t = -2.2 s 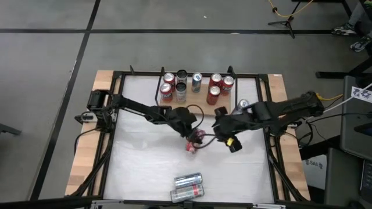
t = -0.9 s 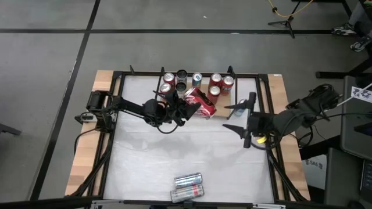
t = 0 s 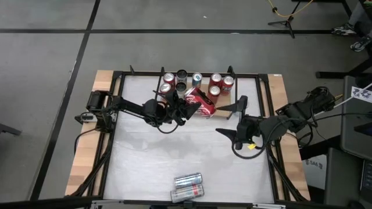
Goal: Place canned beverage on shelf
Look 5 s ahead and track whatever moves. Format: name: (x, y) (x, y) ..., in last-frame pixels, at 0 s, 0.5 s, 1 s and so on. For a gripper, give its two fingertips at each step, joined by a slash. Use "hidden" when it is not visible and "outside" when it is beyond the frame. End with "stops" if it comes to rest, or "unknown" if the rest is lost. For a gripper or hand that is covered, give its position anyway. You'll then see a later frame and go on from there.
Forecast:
red Coca-Cola can: (200, 102) (199, 98) (197, 94) (196, 90) (195, 91) (196, 94) (196, 94) (195, 94) (194, 94) stops
robot's left gripper: (204, 94)/(200, 102) (201, 86)/(197, 92) (201, 80)/(195, 89) (200, 81)/(193, 91) (199, 81)/(193, 91) (199, 84)/(192, 95) (200, 84)/(192, 95) (201, 84)/(194, 95) (201, 86)/(194, 97) (202, 85)/(194, 97) (208, 89)/(200, 103)
robot's right gripper: (216, 129)/(217, 109) (212, 118)/(217, 97) (212, 117)/(217, 97) (209, 116)/(216, 96) (199, 113)/(207, 96) (200, 108)/(207, 91) (199, 108)/(206, 92) (199, 109)/(205, 93) (197, 107)/(202, 93) stops

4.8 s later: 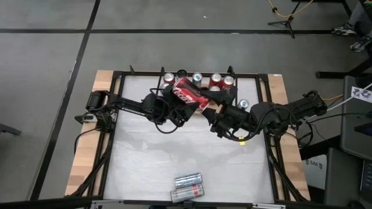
red Coca-Cola can: (191, 95) (196, 89) (210, 79) (220, 73) hidden hidden hidden hidden hidden hidden hidden
robot's left gripper: (207, 89)/(199, 103) (211, 90)/(203, 105) (218, 97)/(212, 112) (222, 117)/(221, 130) (198, 134)/(199, 147) (190, 137)/(191, 151) (188, 143)/(188, 158) (187, 149)/(186, 163) (186, 152)/(185, 167) stops
robot's right gripper: (197, 106)/(202, 93) (199, 101)/(205, 88) (213, 89)/(221, 76) (223, 91)/(229, 78) (224, 132)/(220, 118) (218, 146)/(211, 135) (220, 155)/(211, 146) (218, 158)/(210, 149) (217, 160)/(207, 152) (216, 159)/(206, 149) (215, 156)/(204, 146)

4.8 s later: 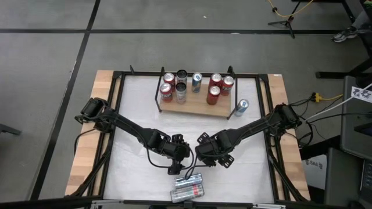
robot's left gripper: (186, 152)/(185, 167) (185, 154)/(184, 169) (185, 155)/(183, 170) (185, 154)/(184, 169) (185, 154)/(184, 169) (185, 154)/(184, 169) (185, 154)/(184, 169) (185, 154)/(184, 169) (179, 153)/(178, 168) (178, 148)/(177, 163) (179, 147)/(179, 162)
robot's right gripper: (217, 159)/(205, 148) (215, 154)/(204, 143) (218, 152)/(209, 140) (225, 154)/(222, 138) (218, 157)/(219, 141) (211, 159)/(213, 143) (207, 159)/(209, 144) (206, 157)/(208, 144) (207, 156)/(208, 144) (213, 143)/(213, 132) (216, 128)/(215, 117)

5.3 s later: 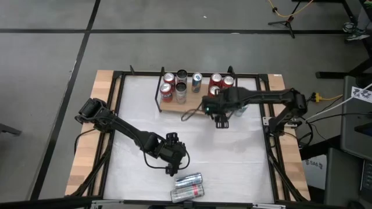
robot's right gripper: (217, 117)/(217, 106) (213, 108)/(214, 98) (211, 109)/(212, 98) (211, 110)/(212, 99) (212, 110)/(212, 99) (212, 110)/(213, 97) (214, 109)/(214, 95) (220, 107)/(221, 93) (238, 108)/(242, 95) (250, 114)/(253, 101) (249, 112)/(247, 98)

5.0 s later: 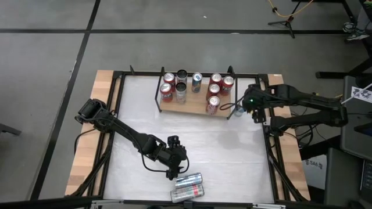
robot's right gripper: (249, 112)/(247, 98) (248, 114)/(244, 101) (246, 111)/(240, 99) (246, 110)/(242, 97) (244, 111)/(240, 98) (243, 112)/(239, 99) (243, 111)/(239, 99) (243, 111)/(239, 99) (246, 109)/(240, 97) (245, 110)/(240, 99) (245, 109)/(240, 100)

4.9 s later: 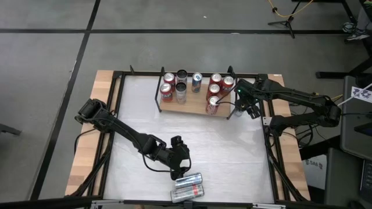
slim blue and silver can: (241, 107) (242, 108) (245, 108) (247, 103) (247, 94) (241, 87) (223, 86) (211, 87) (203, 88) (200, 91) (198, 92)
robot's right gripper: (245, 109)/(240, 100) (244, 109)/(241, 100) (247, 109)/(245, 100) (253, 104)/(253, 95) (251, 94)/(253, 85) (251, 87)/(255, 78) (230, 85)/(233, 76) (215, 87)/(217, 79) (207, 87)/(209, 79) (203, 91)/(206, 84) (201, 92)/(203, 83)

